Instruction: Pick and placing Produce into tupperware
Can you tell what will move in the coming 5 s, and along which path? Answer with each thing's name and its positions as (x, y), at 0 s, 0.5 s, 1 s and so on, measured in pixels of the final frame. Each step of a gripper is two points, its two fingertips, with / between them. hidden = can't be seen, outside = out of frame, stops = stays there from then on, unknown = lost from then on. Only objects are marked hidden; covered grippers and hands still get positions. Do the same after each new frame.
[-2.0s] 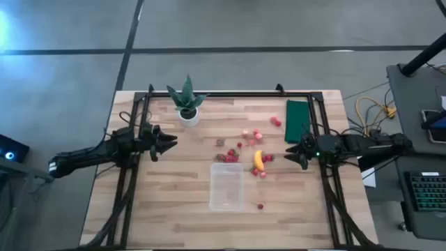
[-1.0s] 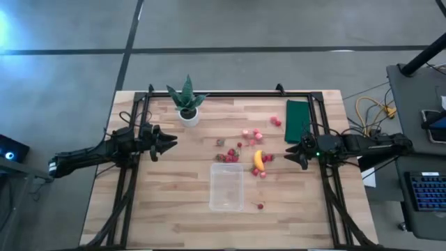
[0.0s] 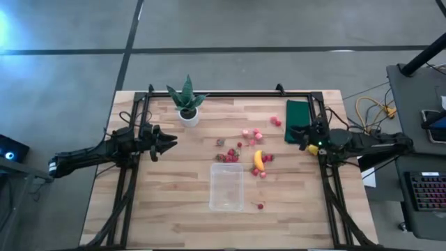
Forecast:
robot's right gripper: (286, 130)/(289, 126) (299, 111)/(300, 110) (288, 118)/(293, 116) (298, 139)/(307, 134) (302, 157)/(309, 150) (302, 157)/(307, 149) (304, 148)/(310, 141) (308, 152)/(315, 146) (310, 151)/(317, 145) (307, 151)/(314, 145) (311, 154)/(318, 149)

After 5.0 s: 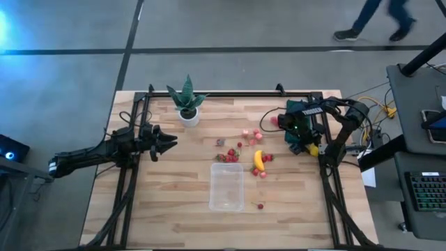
yellow lemon: (313, 149) (310, 151) (292, 154) (256, 169) (230, 183) (221, 197) (217, 203) stops
robot's left gripper: (178, 139)/(178, 144) (178, 139)/(178, 143) (178, 139)/(178, 143) (178, 139)/(178, 143) (178, 139)/(178, 144) (178, 137)/(178, 141) (174, 129)/(173, 133) (189, 137)/(189, 143) (211, 138)/(211, 144) (218, 135)/(218, 141) (220, 135)/(221, 140)
robot's right gripper: (311, 154)/(318, 148) (310, 156)/(317, 151) (287, 154)/(295, 150) (236, 159)/(242, 156) (226, 187)/(233, 181) (218, 172)/(227, 163) (233, 162)/(243, 152) (243, 152)/(253, 144) (264, 127)/(275, 121) (275, 125)/(286, 120) (279, 125)/(290, 120)

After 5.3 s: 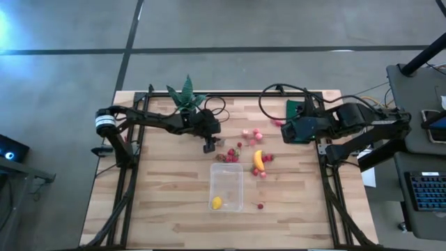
leafy strawberry: (220, 142) (220, 142) (220, 142) (220, 142) (220, 143) (220, 143) (222, 137) (224, 154) (222, 181) (220, 188) (219, 189)
robot's left gripper: (220, 133)/(221, 139) (226, 124)/(227, 130) (224, 126)/(225, 137) (222, 135)/(220, 145) (222, 137)/(220, 147) (223, 138)/(221, 146) (225, 135)/(224, 141) (226, 143)/(226, 149) (224, 178)/(224, 184) (218, 169)/(219, 181) (212, 142)/(213, 151)
robot's right gripper: (282, 125)/(293, 120) (284, 125)/(295, 121) (284, 125)/(295, 121) (284, 125)/(295, 120) (284, 125)/(295, 120) (284, 125)/(295, 120) (284, 126)/(296, 121) (285, 131)/(295, 124) (285, 141)/(296, 134) stops

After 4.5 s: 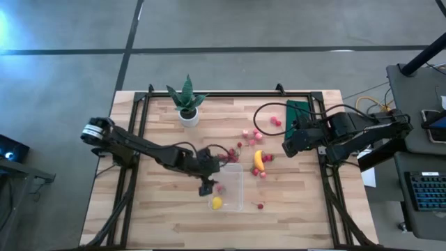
robot's left gripper: (218, 169)/(219, 181) (212, 142)/(213, 151) (215, 145)/(215, 154) (223, 141)/(223, 150) (225, 139)/(225, 149) (223, 141)/(223, 150) (223, 148)/(223, 157) (224, 153)/(223, 161) (223, 154)/(222, 163) (223, 150)/(222, 158) (223, 150)/(223, 159)

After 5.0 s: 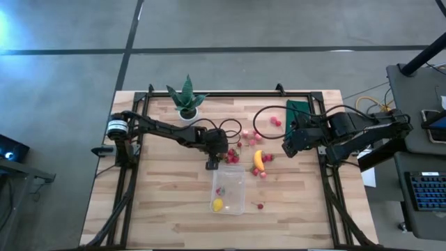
red strawberry: (221, 157) (221, 157) (221, 157) (221, 151) (224, 174) (223, 178) (222, 182) stops
robot's left gripper: (223, 150)/(223, 159) (223, 152)/(222, 159) (223, 153)/(223, 158) (222, 147)/(222, 151) (224, 171)/(224, 176) (224, 173)/(224, 182) (220, 146)/(220, 155) (225, 146)/(226, 154) (226, 151)/(227, 159) (228, 156)/(228, 164) (230, 158)/(230, 166)

